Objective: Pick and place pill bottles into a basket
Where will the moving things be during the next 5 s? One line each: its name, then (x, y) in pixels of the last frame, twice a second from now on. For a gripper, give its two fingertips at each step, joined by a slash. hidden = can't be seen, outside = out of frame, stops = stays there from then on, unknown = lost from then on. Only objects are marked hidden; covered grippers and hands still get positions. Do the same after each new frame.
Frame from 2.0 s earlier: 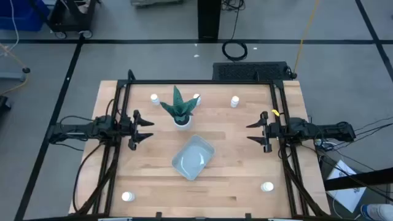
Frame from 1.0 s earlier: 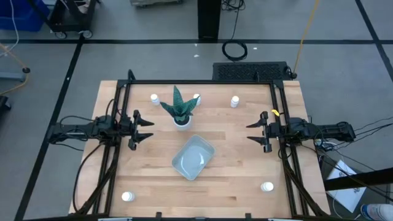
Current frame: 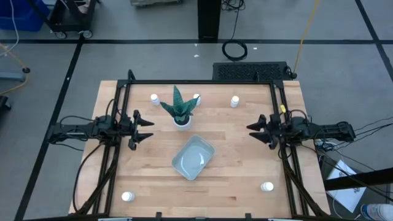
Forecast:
robot's left gripper: (154, 124)/(153, 134) (152, 116)/(154, 125) (142, 107)/(138, 112) (133, 100)/(124, 101) (137, 103)/(130, 104) (152, 119)/(148, 124) (155, 128)/(153, 135) (157, 127)/(157, 135) stops
robot's right gripper: (249, 134)/(247, 128) (256, 117)/(251, 117) (260, 111)/(254, 112) (256, 104)/(254, 102) (239, 101)/(242, 98) (235, 98)/(241, 96) (233, 100)/(239, 97) stops

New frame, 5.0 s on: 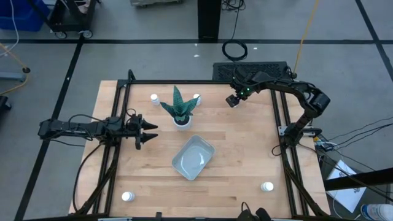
white pill bottle: (235, 102) (235, 103) (230, 109) (221, 124) (211, 138) (203, 146) (197, 145) (197, 144) hidden hidden hidden
robot's right gripper: (231, 101)/(237, 97) (232, 101)/(235, 99) (229, 106)/(232, 103) (217, 112)/(220, 108) (220, 139)/(220, 133) (203, 149)/(203, 143) (191, 146)/(192, 139) (199, 145)/(201, 140) (204, 149)/(206, 144) (204, 154)/(206, 149) (203, 157)/(205, 152)

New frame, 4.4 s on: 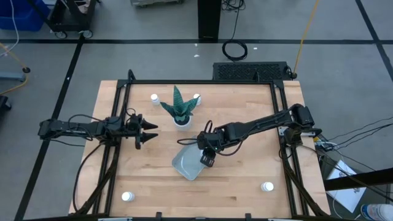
robot's left gripper: (158, 127)/(158, 135) (158, 127)/(158, 135) (158, 127)/(158, 135) (158, 127)/(158, 135) (158, 127)/(158, 135) (158, 127)/(158, 135) (158, 126)/(158, 133) (158, 124)/(157, 131) (158, 124)/(157, 131) (157, 123)/(156, 129) (155, 118)/(153, 124)
robot's right gripper: (204, 154)/(206, 148) (203, 156)/(206, 151) (203, 159)/(206, 153) (203, 160)/(206, 152) (198, 160)/(201, 152) (197, 152)/(199, 143) (218, 125)/(221, 116) (235, 143)/(234, 134) (243, 143)/(240, 135) (252, 141)/(247, 132) (256, 133)/(252, 124)

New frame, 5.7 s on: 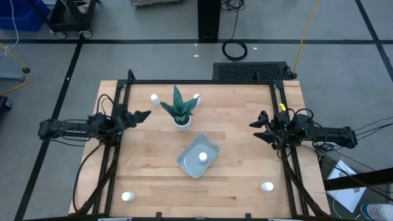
robot's left gripper: (151, 110)/(147, 112) (145, 100)/(141, 98) (136, 84)/(136, 83) (141, 78)/(147, 77) (143, 74)/(151, 73) (144, 81)/(153, 81) (146, 87)/(155, 88) (146, 95)/(155, 96) (149, 93)/(157, 94) (149, 94)/(157, 96) (150, 97)/(158, 99)

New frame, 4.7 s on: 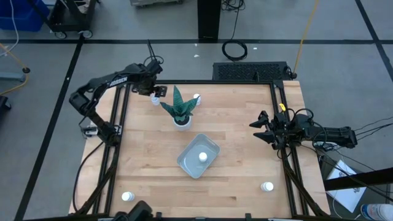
white pill bottle: (155, 99) (155, 99) (155, 99) (153, 99) (153, 90) (154, 81) (157, 77) (173, 94) (195, 120) (202, 130) (201, 136)
robot's left gripper: (150, 95)/(158, 97) (150, 97)/(158, 99) (152, 97)/(157, 98) (149, 96)/(154, 98) (144, 86)/(149, 87) (141, 76)/(144, 76) (150, 78)/(149, 78) (169, 96)/(168, 96) (190, 119)/(191, 122) (196, 123)/(198, 128) (197, 130)/(199, 136)

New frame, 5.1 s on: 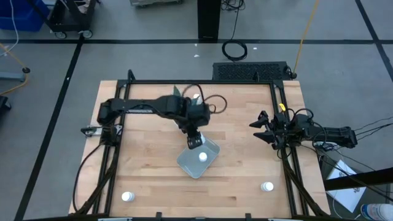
robot's left gripper: (197, 132)/(198, 138) (198, 137)/(199, 143) (199, 139)/(200, 146) (200, 140)/(201, 147) (200, 139)/(201, 147) (198, 138)/(200, 149) (214, 126)/(214, 139) (192, 120)/(192, 131) (174, 131)/(174, 140) (167, 129)/(167, 138) (156, 127)/(156, 136)

